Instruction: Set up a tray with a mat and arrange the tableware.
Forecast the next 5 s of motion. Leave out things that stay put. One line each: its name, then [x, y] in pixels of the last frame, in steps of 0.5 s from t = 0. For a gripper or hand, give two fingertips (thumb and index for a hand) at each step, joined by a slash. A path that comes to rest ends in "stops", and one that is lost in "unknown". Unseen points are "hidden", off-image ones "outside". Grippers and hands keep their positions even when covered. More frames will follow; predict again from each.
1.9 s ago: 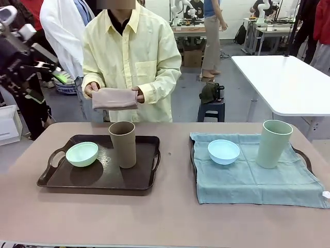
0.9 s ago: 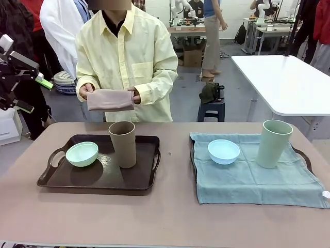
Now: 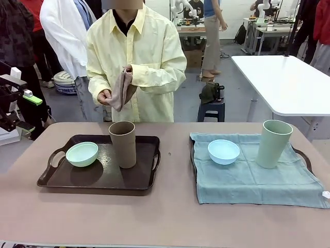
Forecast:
beige cloth mat: [122, 90] [124, 91] [124, 94] [123, 98] [124, 100] [126, 102] [128, 103] [130, 96] [128, 91] [125, 89] [119, 87]
hand on the left: [110, 98]/[110, 103] [114, 82]/[111, 90] [115, 71]/[115, 80] [115, 74]/[115, 81] [113, 76]/[111, 81] [108, 75]/[107, 82] [103, 75]/[102, 83] [92, 71]/[93, 79] [85, 64]/[88, 73] [88, 56]/[90, 64] [100, 46]/[99, 51]
hand on the right: [124, 68]/[127, 72] [121, 69]/[123, 74] [117, 72]/[120, 77] [118, 74]/[121, 79] [127, 76]/[129, 82] [140, 77]/[141, 83] [154, 78]/[153, 84] [168, 77]/[167, 83] [171, 79]/[172, 83] [165, 88]/[164, 92] [152, 91]/[150, 95]
robot's left gripper: [39, 105]/[32, 130] [39, 106]/[32, 130] [39, 106]/[32, 130] [39, 106]/[32, 130] [49, 105]/[35, 123] [49, 107]/[24, 119] [48, 103]/[19, 114] [49, 102]/[20, 114] [53, 107]/[25, 115] [58, 118]/[32, 119] [61, 124]/[40, 123]
robot's right gripper: outside outside outside outside [303, 113]/[290, 98] [220, 121]/[203, 128] [185, 148]/[173, 161] [183, 147]/[171, 160] [159, 136]/[154, 153] [157, 143]/[160, 161] [157, 146]/[156, 162]

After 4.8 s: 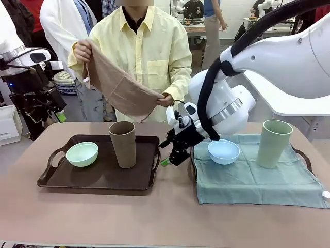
beige cloth mat: [121, 87] [115, 88] [127, 85] [126, 78] [122, 79] [118, 80] [121, 78] [119, 77] [121, 80] [122, 81] [124, 84]
hand on the left: [91, 47]/[91, 53] [114, 44]/[110, 49] [118, 43]/[114, 49] [112, 59]/[109, 64] [110, 50]/[108, 55] [107, 41]/[106, 47] [109, 39]/[108, 45] [111, 39]/[109, 45] [116, 41]/[115, 46] [115, 42]/[113, 47] [99, 44]/[98, 49]
hand on the right: [158, 99]/[157, 102] [143, 78]/[140, 84] [119, 44]/[121, 50] [128, 38]/[129, 43] [122, 38]/[122, 43] [117, 39]/[115, 43] [114, 37]/[113, 42] [117, 39]/[114, 44] [121, 42]/[119, 47] [124, 44]/[122, 48] [142, 46]/[140, 51]
robot's left gripper: [61, 121]/[39, 121] [62, 127]/[41, 127] [72, 131]/[52, 132] [74, 134]/[54, 134] [74, 140]/[56, 139] [77, 143]/[58, 142] [77, 144]/[58, 143] [82, 149]/[65, 147] [82, 150]/[64, 149] [81, 153]/[68, 152] [76, 153]/[72, 152]
robot's right gripper: [161, 148]/[162, 165] [151, 142]/[148, 157] [140, 142]/[136, 157] [133, 141]/[129, 156] [126, 141]/[121, 156] [122, 137]/[117, 153] [124, 136]/[119, 151] [125, 139]/[120, 154] [125, 139]/[120, 154] [122, 146]/[120, 151] [124, 142]/[120, 154]

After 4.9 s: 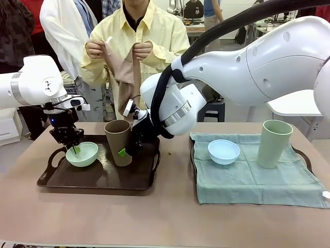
light green bowl: [82, 154] [81, 146] [72, 129] [64, 108] [63, 105] [63, 105] [63, 105] [63, 105] [63, 105] [63, 105] [66, 110]
tall brown cup: [120, 143] [118, 134] [116, 111] [109, 88] [108, 84] [108, 84] [108, 84] [108, 84] [108, 84] [108, 84] [112, 91]
beige cloth mat: [124, 83] [126, 86] [130, 80] [127, 72] [116, 91] [106, 117] [101, 139] [102, 158] [101, 168] stops
hand on the left: [105, 44]/[103, 49] [86, 40]/[87, 46] [83, 32]/[85, 38] [72, 25]/[75, 31] [56, 55]/[57, 61] [43, 94]/[43, 99] [34, 129]/[33, 135] [26, 161]/[24, 166] [36, 164]/[29, 174] [69, 135]/[64, 142] [73, 122]/[70, 127]
hand on the right: [135, 45]/[134, 50] [157, 46]/[155, 51] [163, 40]/[160, 45] [162, 34]/[159, 39] [158, 61]/[157, 66] [155, 98]/[152, 104] [152, 133]/[148, 139] [148, 162]/[145, 170] [145, 158]/[159, 176] [157, 130]/[164, 144] [161, 121]/[165, 131]
robot's left gripper: [74, 153]/[74, 153] [74, 152]/[73, 152] [66, 141]/[65, 141] [51, 108]/[50, 108] [50, 105]/[49, 105] stops
robot's right gripper: [121, 146]/[120, 151] [123, 143]/[119, 154] [123, 126]/[117, 139] [119, 88]/[110, 103] [118, 86]/[109, 101] stops

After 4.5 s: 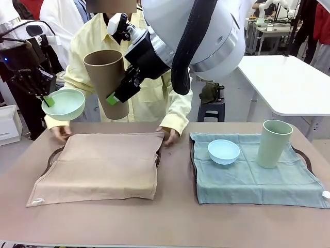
light green bowl: [63, 105] [66, 110] [68, 115] [69, 117] [77, 128] [81, 146] [81, 155] [85, 156] [90, 156] stops
tall brown cup: [108, 84] [112, 91] [115, 97] [116, 100] [122, 110] [129, 132] [128, 140] [127, 142] [129, 145] [131, 147] [132, 147]
hand on the left: [69, 135]/[64, 142] [73, 122]/[70, 127] [77, 109]/[75, 113] outside [107, 123]/[103, 128] outside outside outside outside outside outside
hand on the right: [157, 130]/[164, 144] [161, 121]/[165, 131] [166, 112]/[165, 118] outside outside outside outside outside outside outside outside
robot's left gripper: [50, 105]/[49, 105] [50, 105]/[49, 105] [53, 113]/[52, 113] [56, 118]/[55, 118] [64, 128]/[63, 128] [69, 146]/[68, 146] [69, 155]/[68, 155] [72, 157]/[71, 157] [78, 157]/[77, 157] [88, 154]/[70, 155] [82, 156]/[68, 157]
robot's right gripper: [117, 86]/[109, 101] [117, 86]/[109, 101] [123, 97]/[115, 111] [123, 101]/[116, 115] [127, 107]/[122, 122] [132, 131]/[129, 145] [133, 139]/[129, 152] [131, 141]/[127, 154] [133, 143]/[129, 156] [134, 145]/[131, 159] [148, 144]/[144, 158]

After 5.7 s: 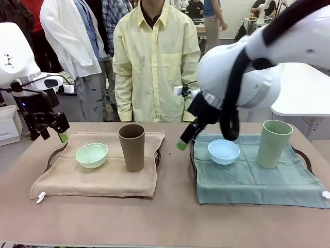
robot's left gripper: [65, 143]/[48, 141] [60, 126]/[44, 121] [63, 109]/[45, 105] [63, 113]/[45, 108] [63, 113]/[45, 108] [63, 113]/[45, 108] [63, 111]/[46, 109] [67, 112]/[53, 119] [64, 97]/[54, 113] [56, 93]/[47, 110] [54, 92]/[46, 110]
robot's right gripper: [186, 138]/[175, 148] [226, 124]/[204, 133] [220, 99]/[195, 109] [221, 101]/[196, 111] [221, 101]/[195, 112] [221, 101]/[195, 111] [231, 96]/[205, 103] [300, 94]/[271, 85] outside/[329, 75] outside outside

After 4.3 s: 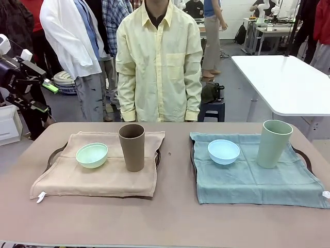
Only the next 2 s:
robot's left gripper: [56, 93]/[47, 110] [57, 94]/[48, 111] [37, 79]/[36, 102] [28, 84]/[30, 109] [27, 84]/[30, 109]

